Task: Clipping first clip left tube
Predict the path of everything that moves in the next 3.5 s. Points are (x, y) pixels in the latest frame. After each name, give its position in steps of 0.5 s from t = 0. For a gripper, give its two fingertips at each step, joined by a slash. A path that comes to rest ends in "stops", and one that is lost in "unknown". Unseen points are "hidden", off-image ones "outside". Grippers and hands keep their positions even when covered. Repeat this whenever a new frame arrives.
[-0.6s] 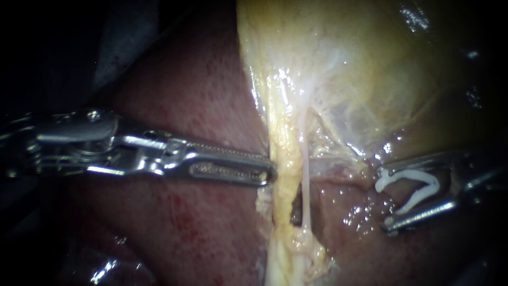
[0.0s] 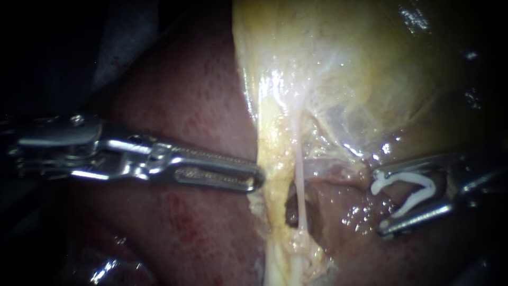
white surgical clip: (405, 194) (369, 207) (333, 221) (303, 230) (290, 224) (270, 237) (258, 240) (254, 240)
thick yellowish tube: (276, 184) (270, 188) (263, 192) (258, 195) stops
left gripper: (264, 175)/(260, 184) (256, 180)/(252, 189) (248, 184)/(244, 194) (242, 189)/(237, 199) stops
right gripper: (375, 174)/(379, 232) (341, 188)/(342, 245) (307, 203)/(305, 259) (278, 212)/(274, 266) (266, 206)/(261, 256) (247, 221)/(242, 270) (236, 228)/(233, 268) (232, 234)/(230, 261)

